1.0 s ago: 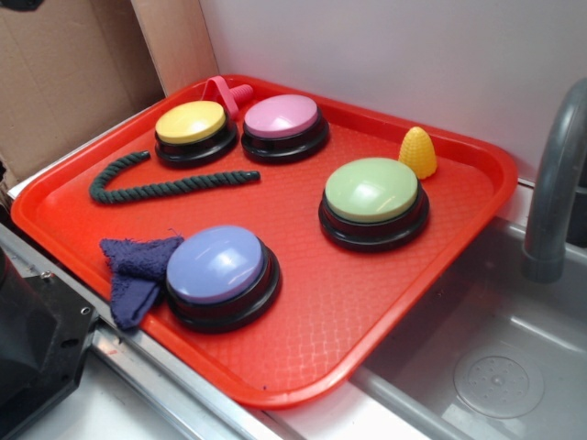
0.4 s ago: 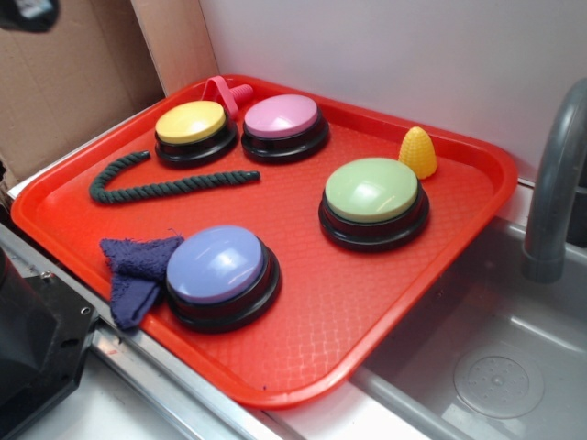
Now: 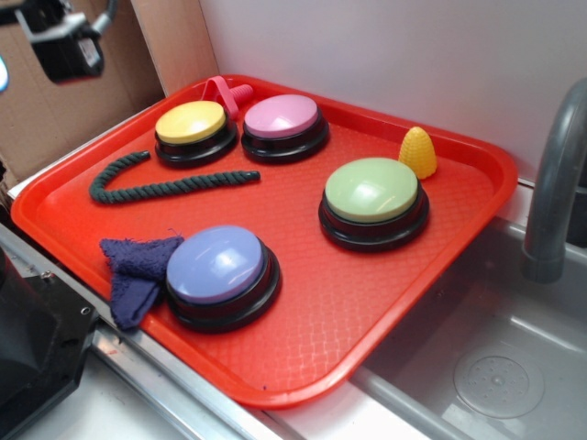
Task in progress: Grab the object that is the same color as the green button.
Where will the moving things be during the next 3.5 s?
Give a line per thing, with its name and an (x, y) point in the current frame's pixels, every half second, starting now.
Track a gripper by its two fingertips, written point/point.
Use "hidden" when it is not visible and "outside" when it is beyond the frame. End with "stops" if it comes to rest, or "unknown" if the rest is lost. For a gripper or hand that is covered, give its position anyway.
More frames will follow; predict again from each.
dark green rope: (150, 191) (150, 191) (150, 191) (150, 191) (150, 191) (154, 171) (158, 152) (160, 137)
robot's right gripper: (5, 95)/(81, 82) (32, 158)/(104, 137) (56, 196)/(118, 173) (73, 205)/(127, 180) (86, 200)/(116, 185) (88, 201)/(106, 194) (101, 141)/(120, 139) (135, 75)/(154, 77)

